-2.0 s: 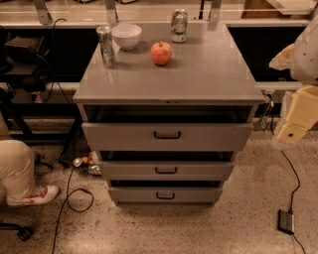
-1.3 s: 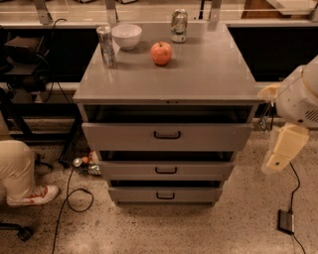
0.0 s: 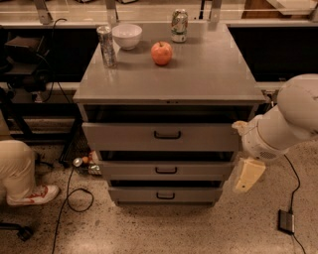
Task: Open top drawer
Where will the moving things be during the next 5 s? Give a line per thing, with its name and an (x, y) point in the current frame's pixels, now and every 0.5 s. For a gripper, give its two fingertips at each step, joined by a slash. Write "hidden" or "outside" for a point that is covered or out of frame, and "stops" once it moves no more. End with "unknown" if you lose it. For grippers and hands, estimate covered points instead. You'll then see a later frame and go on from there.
grey top drawer with black handle: (167, 130) (167, 130) (167, 130) (167, 130) (167, 130) (167, 130) (167, 130) (167, 132) (167, 133) (168, 135) (167, 140)
white robot gripper with yellow fingers: (233, 125)/(238, 191) (223, 121)/(222, 182) (214, 118)/(207, 173) (204, 112)/(198, 165) (196, 114)/(191, 160) (189, 118)/(187, 155) (188, 122)/(186, 143) (188, 125)/(187, 142) (188, 126)/(187, 141) (191, 131)/(191, 144) (193, 143)/(193, 156)

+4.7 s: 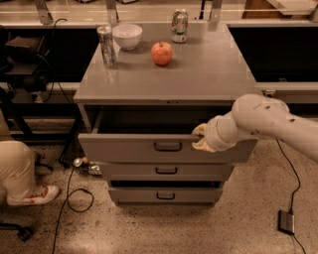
grey top drawer with black handle: (168, 136) (168, 141) (168, 141) (167, 144) (168, 145) (168, 148) (167, 150) (168, 152) (169, 154) (168, 156) (168, 158)
white robot gripper with yellow fingers: (192, 133)/(192, 145) (193, 143)/(193, 156) (194, 143)/(194, 156) (194, 150)/(194, 163) (196, 153)/(196, 166) (198, 159)/(197, 173) (200, 164)/(199, 179) (202, 167)/(201, 182) (205, 172)/(204, 187) (207, 176)/(205, 191) (210, 180)/(207, 196)

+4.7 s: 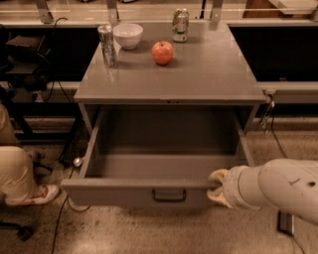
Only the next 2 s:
white robot gripper with yellow fingers: (209, 178)/(207, 194) (210, 181)/(207, 197) (217, 173)/(211, 202) (228, 160)/(218, 210) (239, 147)/(224, 217)

